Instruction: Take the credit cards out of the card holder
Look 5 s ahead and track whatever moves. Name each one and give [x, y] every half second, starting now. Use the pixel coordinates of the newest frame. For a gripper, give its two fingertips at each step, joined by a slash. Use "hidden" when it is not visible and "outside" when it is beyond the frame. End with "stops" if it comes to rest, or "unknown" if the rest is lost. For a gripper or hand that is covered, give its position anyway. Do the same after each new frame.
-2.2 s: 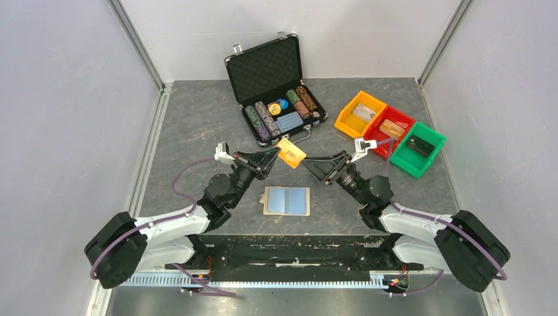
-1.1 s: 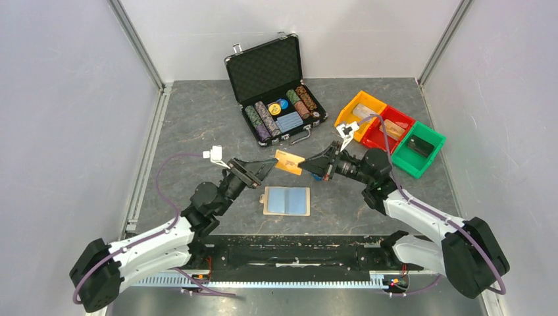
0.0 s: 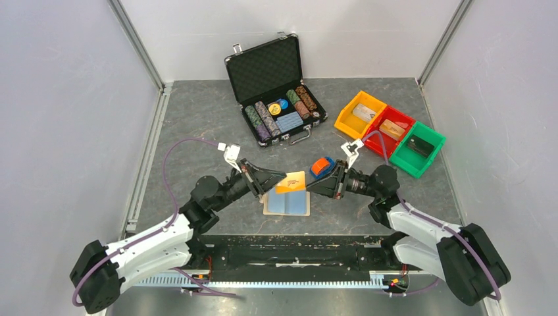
orange credit card: [290, 182] [295, 174] [300, 166] [333, 134] [379, 127] [394, 125] [393, 124] [392, 124] [392, 125] stops
robot's left gripper: [285, 173]/[285, 173] [288, 170]/[288, 170] [283, 167]/[286, 169] [256, 155]/[273, 163] [241, 160]/[261, 174] [244, 165]/[264, 180] [244, 165]/[264, 180] [243, 165]/[263, 180] [243, 165]/[263, 180] [243, 165]/[263, 180] [237, 166]/[258, 179]
robot's right gripper: [306, 188]/[306, 186] [308, 186]/[307, 184] [311, 176]/[311, 176] [341, 143]/[341, 143] [388, 134]/[388, 134] [399, 130]/[399, 130] [401, 126]/[401, 126] [399, 125]/[399, 125] [399, 127]/[399, 127] [404, 124]/[405, 126] [398, 118]/[400, 120]

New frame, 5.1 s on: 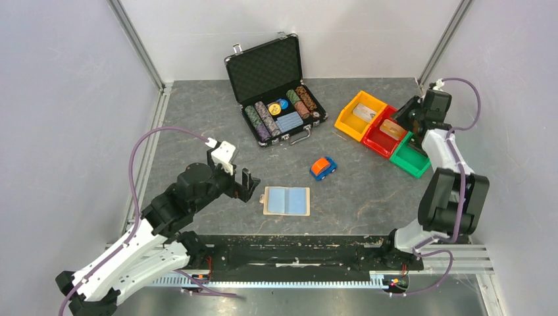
robot's left gripper: [237, 167]/[259, 179] [247, 180]/[266, 187] [271, 198]/[276, 199] [277, 204]/[278, 204] [277, 205]/[278, 205] [278, 206]/[279, 206] [278, 207]/[279, 207] [271, 203]/[273, 203] [265, 207]/[268, 207] stops
robot's right gripper: [392, 116]/[394, 118] [348, 160]/[353, 161] [322, 198]/[329, 197] [310, 204]/[317, 203] [303, 205]/[311, 204] [298, 202]/[306, 201] [298, 202]/[304, 202] [294, 198]/[301, 197] [292, 201]/[299, 200] [288, 201]/[294, 201] [280, 199]/[286, 198]

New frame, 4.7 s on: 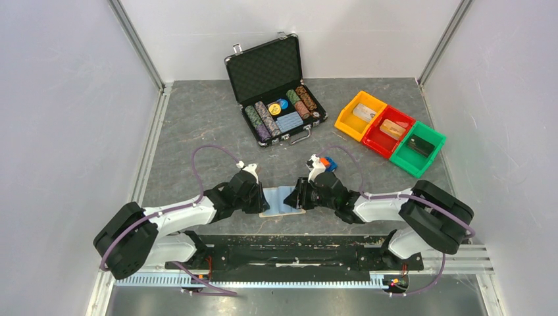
robot's left gripper: [266, 207]/[268, 207] [260, 202]/[267, 201] [252, 200]/[264, 199] [257, 200]/[267, 200] [262, 204]/[268, 204] [263, 204]/[269, 204] [264, 204]/[269, 204] [264, 204]/[269, 204] [260, 206]/[267, 205] [255, 206]/[265, 205] [260, 212]/[267, 211]
robot's right gripper: [284, 201]/[290, 200] [279, 197]/[285, 196] [270, 201]/[278, 198] [283, 193]/[293, 189] [290, 198]/[302, 196] [292, 197]/[298, 196] [286, 193]/[286, 192] [279, 198]/[281, 197] [284, 197]/[284, 197] [297, 204]/[297, 204] [304, 204]/[313, 203]

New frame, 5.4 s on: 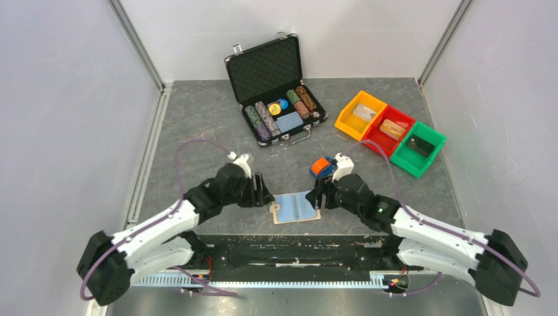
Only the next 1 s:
robot's left gripper: [260, 198]/[273, 198] [234, 170]/[253, 175] [225, 173]/[243, 178]
robot's right gripper: [307, 195]/[324, 191] [334, 172]/[358, 168] [351, 168]/[377, 166]

